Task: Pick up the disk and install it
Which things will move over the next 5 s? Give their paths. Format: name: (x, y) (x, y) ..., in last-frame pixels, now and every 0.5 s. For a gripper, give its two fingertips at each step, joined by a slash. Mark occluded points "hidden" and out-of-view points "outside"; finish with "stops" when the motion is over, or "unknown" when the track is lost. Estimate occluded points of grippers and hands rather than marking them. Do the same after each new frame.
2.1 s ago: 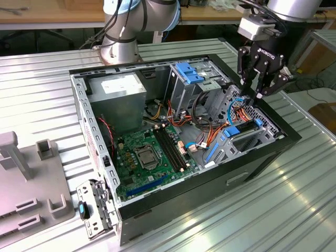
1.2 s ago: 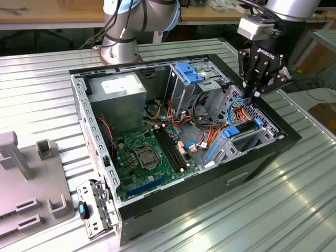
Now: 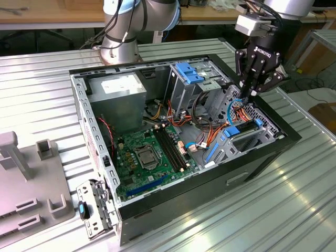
gripper: (244, 97)/(249, 101) (247, 99)/(249, 100) (248, 99)/(250, 101) (247, 101)/(249, 103) (250, 105)/(252, 107) (252, 108)/(254, 109) (252, 110)/(254, 111) (247, 118)/(249, 119) stops

